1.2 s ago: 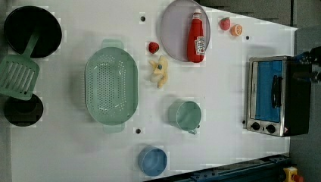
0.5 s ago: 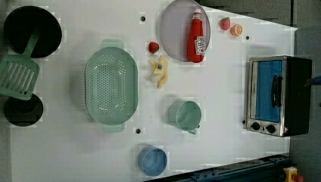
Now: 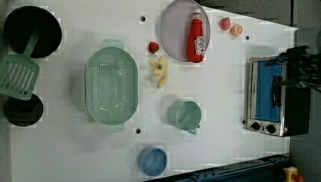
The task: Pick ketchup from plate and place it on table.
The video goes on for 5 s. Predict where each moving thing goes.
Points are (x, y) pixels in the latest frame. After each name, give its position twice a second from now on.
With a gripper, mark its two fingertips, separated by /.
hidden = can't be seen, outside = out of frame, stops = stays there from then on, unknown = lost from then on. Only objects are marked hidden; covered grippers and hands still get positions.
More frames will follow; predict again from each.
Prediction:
red ketchup bottle: (196, 39) (196, 39) (196, 39) (196, 39) (196, 39) (196, 38) (208, 33) (233, 32) (263, 44) (255, 78) (239, 85)
black robot gripper: (265, 64)/(281, 83) (232, 59)/(249, 69) (212, 47)/(228, 52) (198, 44)/(213, 48) (190, 44)/(205, 48) (186, 44)/(200, 46) (197, 39)/(211, 41) (221, 38)/(237, 41) (249, 50)/(267, 53) (242, 81)/(260, 88) (243, 80)/(259, 88)

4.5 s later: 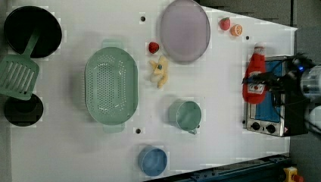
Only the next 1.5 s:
red ketchup bottle: (256, 78) (240, 85) (224, 92) (208, 99)

